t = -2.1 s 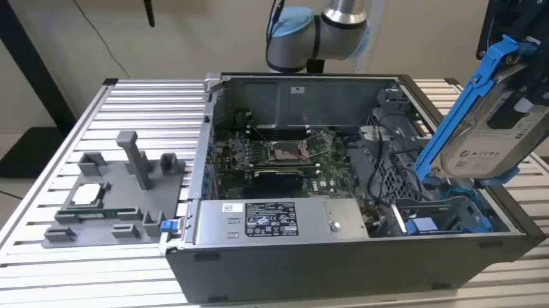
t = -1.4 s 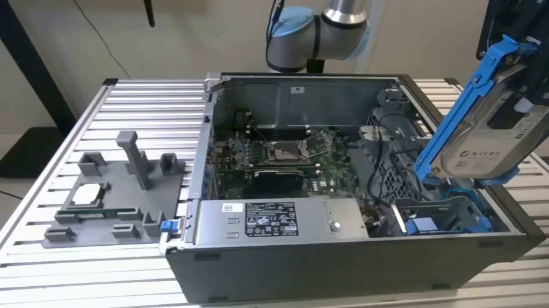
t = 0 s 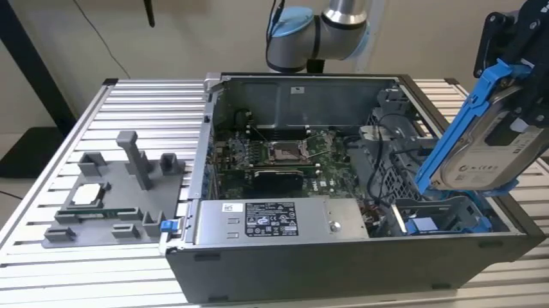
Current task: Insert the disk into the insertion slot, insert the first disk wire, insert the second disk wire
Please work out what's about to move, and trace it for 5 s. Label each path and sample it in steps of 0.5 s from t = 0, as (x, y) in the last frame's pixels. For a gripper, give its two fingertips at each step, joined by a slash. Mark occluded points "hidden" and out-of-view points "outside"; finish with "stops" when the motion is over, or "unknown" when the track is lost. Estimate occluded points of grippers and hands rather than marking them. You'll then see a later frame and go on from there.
hard disk in blue caddy: (493, 134) (488, 142) (484, 149) (480, 154) (479, 156) (476, 158) (471, 161) (467, 164) (463, 169) (459, 173) (458, 176)
gripper: (488, 134)/(488, 134) (483, 139)/(483, 139) (480, 147)/(480, 147) (478, 155)/(478, 155) (476, 157)/(476, 157) (474, 156)/(474, 156) (470, 155)/(470, 155) (465, 160)/(465, 160) (462, 165)/(462, 165) (458, 168)/(458, 168) (457, 170)/(457, 170)

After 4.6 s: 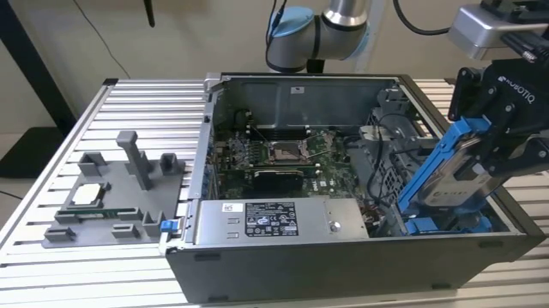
hard disk in blue caddy: (459, 174) (458, 177) (455, 181) (449, 190) (440, 202) (432, 214) (425, 224) stops
gripper: (458, 168)/(458, 168) (457, 171)/(457, 171) (456, 174)/(456, 174) (452, 179)/(452, 179) (449, 183)/(449, 183) (438, 151)/(475, 207) (438, 149)/(474, 205) (436, 143)/(471, 197) (433, 135)/(466, 188) (431, 128)/(463, 180) (428, 123)/(458, 173)

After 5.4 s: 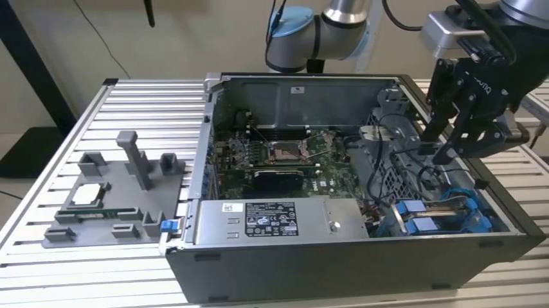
black disk wire: (407, 154) (407, 155) (408, 156) (408, 157) (409, 158) (413, 161) (416, 165) (420, 168) (422, 169) stops
gripper: (425, 122)/(454, 171) (422, 122)/(450, 170) (429, 150)/(429, 150) (429, 150)/(429, 150) (430, 157)/(430, 157) (439, 166)/(439, 166) (449, 173)/(449, 173) (450, 175)/(450, 175) (450, 176)/(450, 176) (455, 179)/(455, 179) (458, 181)/(458, 181)

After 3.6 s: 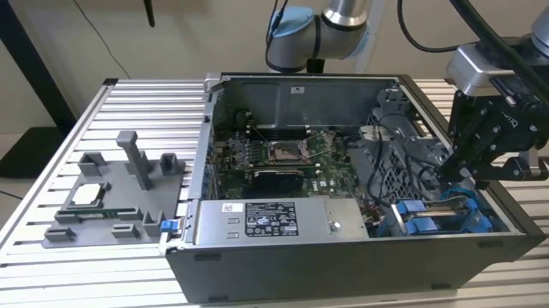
black disk wire: (420, 169) (422, 169) (424, 169) (426, 169) (427, 169) (428, 170) (430, 172) stops
gripper: (450, 175)/(450, 175) (451, 176)/(451, 176) (456, 179)/(456, 179) (458, 182)/(458, 182) (457, 186)/(457, 186) (455, 190)/(455, 190) (455, 194)/(455, 194) (456, 196)/(456, 196) stops

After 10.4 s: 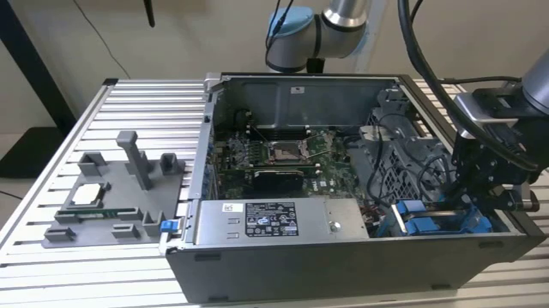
gripper: (454, 201)/(454, 201) (453, 201)/(453, 201) (453, 201)/(453, 201) (455, 198)/(455, 198) (459, 193)/(459, 193) (448, 163)/(477, 217) (448, 163)/(476, 216) (451, 157)/(481, 211) (460, 186)/(460, 186) (468, 179)/(468, 179) (480, 178)/(480, 178)

